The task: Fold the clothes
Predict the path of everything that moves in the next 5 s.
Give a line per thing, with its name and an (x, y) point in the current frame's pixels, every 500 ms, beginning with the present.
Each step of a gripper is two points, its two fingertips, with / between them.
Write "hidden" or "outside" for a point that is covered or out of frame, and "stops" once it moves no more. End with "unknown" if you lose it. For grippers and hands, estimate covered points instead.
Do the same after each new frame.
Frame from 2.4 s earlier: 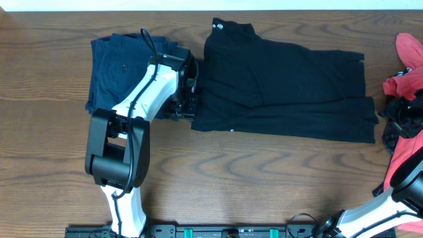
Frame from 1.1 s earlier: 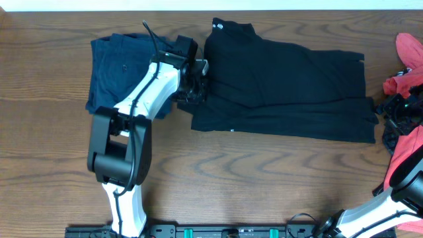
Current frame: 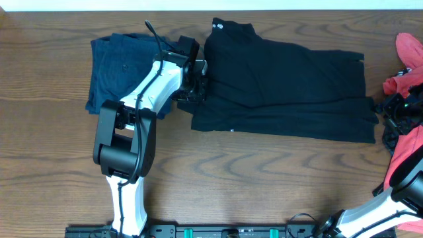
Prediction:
robot's left gripper: (201, 100)/(201, 100) (213, 82)/(214, 82) (207, 88)/(216, 87) (228, 109)/(239, 110) (226, 113)/(239, 115) (231, 111)/(232, 111) (238, 91)/(239, 91) (225, 86)/(247, 90) (225, 99)/(225, 99) (230, 104)/(230, 104) (224, 107)/(233, 110)

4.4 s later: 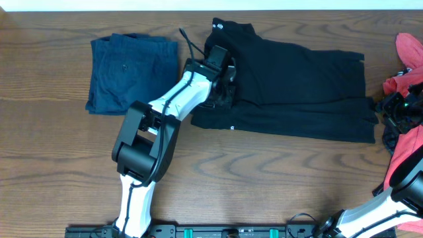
robot's left gripper: (227, 104)/(228, 104) (224, 108)/(231, 109) (229, 108)/(243, 113) (234, 110)/(240, 113) (232, 113)/(237, 115) (231, 109)/(242, 115) (235, 112)/(236, 112) (245, 94)/(246, 94) (238, 84)/(257, 101) (240, 96)/(240, 96) (238, 90)/(239, 91)

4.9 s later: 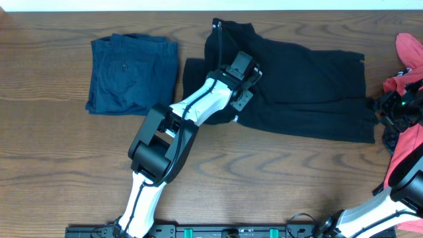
robot's left gripper: (238, 95)/(239, 95) (239, 79)/(239, 79) (213, 64)/(231, 76) (186, 99)/(205, 104) (199, 107)/(200, 107) (179, 104)/(180, 104) (180, 105)/(181, 105) (177, 95)/(197, 97) (181, 92)/(203, 95) (183, 121)/(204, 121) (199, 118)/(199, 118)
robot's right gripper: (370, 106)/(380, 119) (369, 107)/(380, 120) (367, 109)/(378, 122) (367, 109)/(378, 123) (367, 109)/(379, 123) (365, 118)/(378, 132) (368, 124)/(374, 130) (378, 99)/(388, 110) (356, 102)/(368, 115) (355, 120)/(373, 138) (354, 123)/(368, 137)

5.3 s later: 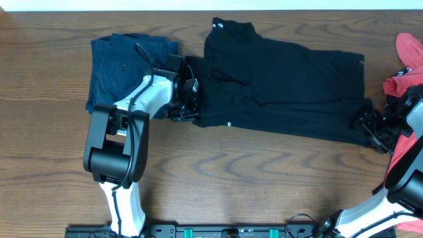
black t-shirt: (278, 86) (278, 90) (277, 101) (275, 111) (274, 116) stops
robot's left gripper: (198, 119)/(199, 119) (198, 120)/(199, 119) (193, 135)/(194, 135) (186, 150)/(186, 150) (169, 154)/(191, 153) (185, 58)/(213, 64) (195, 43)/(218, 49) (197, 30)/(220, 39) (220, 43)/(234, 51) (218, 55)/(220, 56) (220, 52)/(220, 53)
robot's right gripper: (352, 129)/(368, 145) (363, 138)/(365, 141) (380, 149)/(380, 149) (385, 149)/(385, 149) (386, 124)/(394, 135) (358, 68)/(374, 79) (346, 88)/(361, 99) (343, 98)/(357, 107) (344, 95)/(358, 104) (349, 86)/(363, 94) (360, 64)/(374, 71)

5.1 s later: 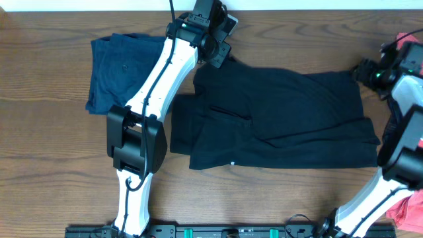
black t-shirt: (274, 116) (274, 117) (274, 118) (282, 116) (281, 124) (280, 130) (279, 130) (278, 131) stops
robot's left gripper: (219, 53)/(220, 54) (217, 61)/(217, 61) (211, 62)/(212, 62) (205, 66)/(205, 67) (206, 87)/(207, 88) (207, 118)/(208, 118) (207, 125)/(210, 126) (206, 126)/(210, 127) (203, 118)/(220, 124) (210, 131)/(220, 134) (204, 138)/(204, 138)
robot's right gripper: (353, 70)/(368, 78) (347, 68)/(356, 72) (361, 71)/(361, 71) (396, 66)/(396, 66) (386, 79)/(386, 79) (396, 89)/(396, 89) (395, 92)/(395, 92) (398, 112)/(409, 121) (391, 106)/(408, 122) (379, 106)/(396, 123) (378, 108)/(395, 124)

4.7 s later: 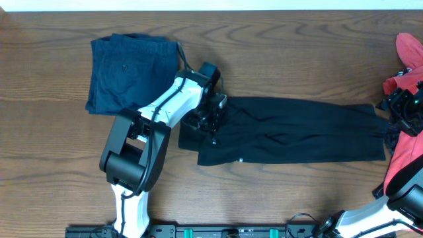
robot's left gripper: (212, 136)/(213, 136) (203, 137)/(204, 138) (203, 137)/(204, 137) (203, 137)/(204, 137) (203, 137)/(204, 137) (203, 138)/(203, 138) (194, 137)/(209, 140) (194, 128)/(211, 131) (192, 94)/(215, 101) (175, 87)/(203, 94) (175, 87)/(203, 95)
robot's right gripper: (378, 106)/(396, 123) (372, 114)/(388, 128) (372, 108)/(388, 117) (371, 98)/(382, 104) (359, 104)/(366, 107) (372, 96)/(372, 96) (370, 89)/(383, 101) (367, 115)/(380, 127) (362, 120)/(378, 131) (361, 119)/(374, 126) (363, 125)/(369, 128)

